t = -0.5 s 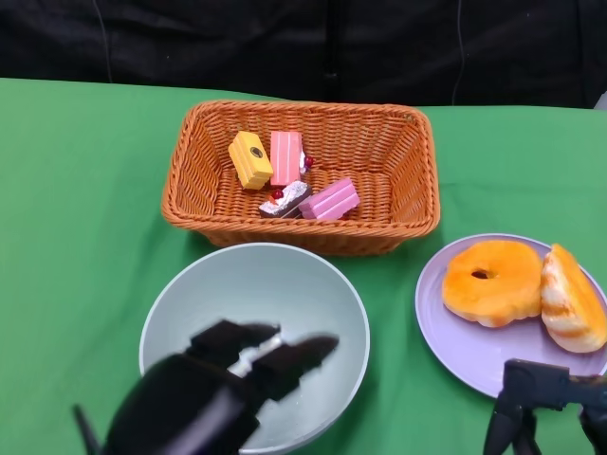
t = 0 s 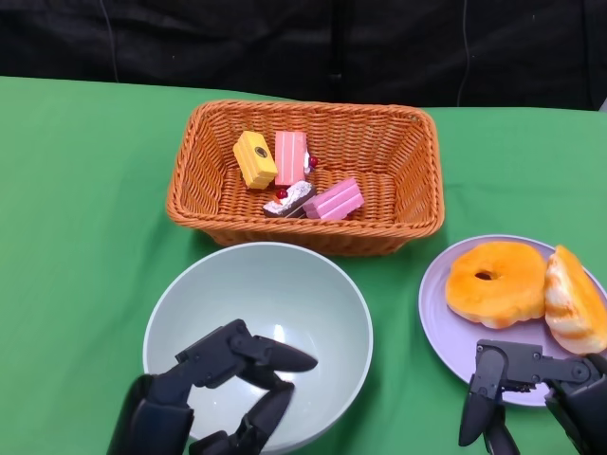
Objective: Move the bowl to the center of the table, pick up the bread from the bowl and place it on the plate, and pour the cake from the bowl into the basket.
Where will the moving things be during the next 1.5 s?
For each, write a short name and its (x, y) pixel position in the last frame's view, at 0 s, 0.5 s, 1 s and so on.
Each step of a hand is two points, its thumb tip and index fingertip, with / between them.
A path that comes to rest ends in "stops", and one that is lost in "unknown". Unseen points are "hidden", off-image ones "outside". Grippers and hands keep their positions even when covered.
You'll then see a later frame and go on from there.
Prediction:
left black robot hand: (316, 362)/(291, 385) (308, 372)/(285, 396) (292, 380)/(276, 410) (269, 388)/(264, 425)
right black robot hand: (463, 444)/(514, 453) (459, 440)/(510, 453) (443, 438)/(493, 453) (418, 437)/(468, 453)

